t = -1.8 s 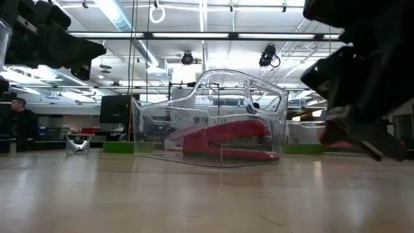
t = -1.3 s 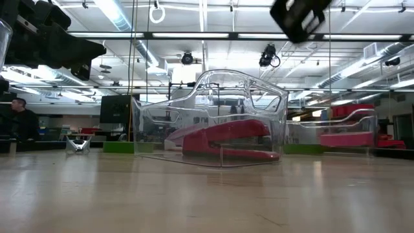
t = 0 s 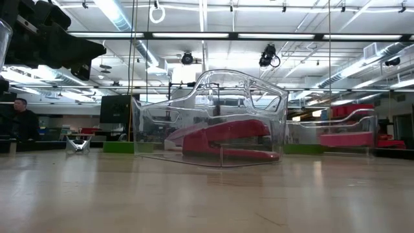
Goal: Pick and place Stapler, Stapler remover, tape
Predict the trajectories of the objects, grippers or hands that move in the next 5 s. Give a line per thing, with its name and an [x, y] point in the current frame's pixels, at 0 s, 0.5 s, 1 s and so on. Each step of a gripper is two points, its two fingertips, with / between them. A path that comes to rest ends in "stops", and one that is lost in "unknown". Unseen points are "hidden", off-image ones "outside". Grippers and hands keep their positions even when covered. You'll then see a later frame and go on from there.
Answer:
robot's left gripper: [102, 50]/[101, 49] [104, 45]/[102, 43] [102, 4]/[100, 1] outside outside outside outside outside stops

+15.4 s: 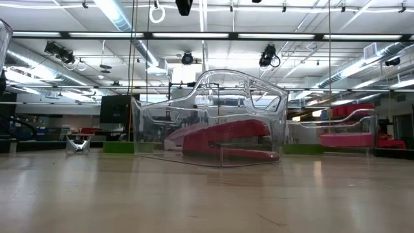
robot's left gripper: outside outside outside outside outside outside outside outside outside [74, 33]/[37, 12] [124, 49]/[113, 43]

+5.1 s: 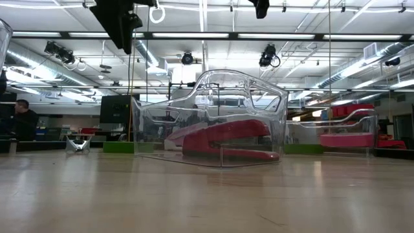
green tape roll: [128, 148] [128, 148] [128, 148] [128, 148] [128, 148] [128, 148] [128, 148] [127, 148] [139, 125] [151, 102] [185, 45]
robot's left gripper: [127, 51]/[119, 46] [141, 59]/[137, 54] [136, 87]/[131, 83] [128, 116]/[120, 116] [126, 130]/[114, 133] [121, 142]/[110, 145] [119, 148]/[108, 151] [120, 146]/[114, 148] [116, 146]/[111, 147] [138, 111]/[135, 111] [184, 37]/[182, 33]
robot's right gripper: outside outside outside outside outside outside outside/[224, 2] outside/[224, 2] outside/[224, 2] outside outside

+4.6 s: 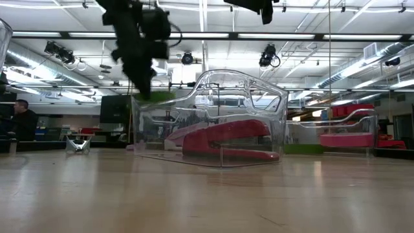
green tape roll: [153, 98] [189, 34] [204, 5] [210, 1] [213, 0] stops
robot's left gripper: [149, 98]/[147, 96] [188, 23]/[187, 17] outside outside outside outside outside outside outside outside outside
robot's right gripper: outside outside outside/[234, 5] outside/[233, 1] outside/[234, 2] outside/[230, 2] outside/[225, 5] outside/[223, 0] outside stops

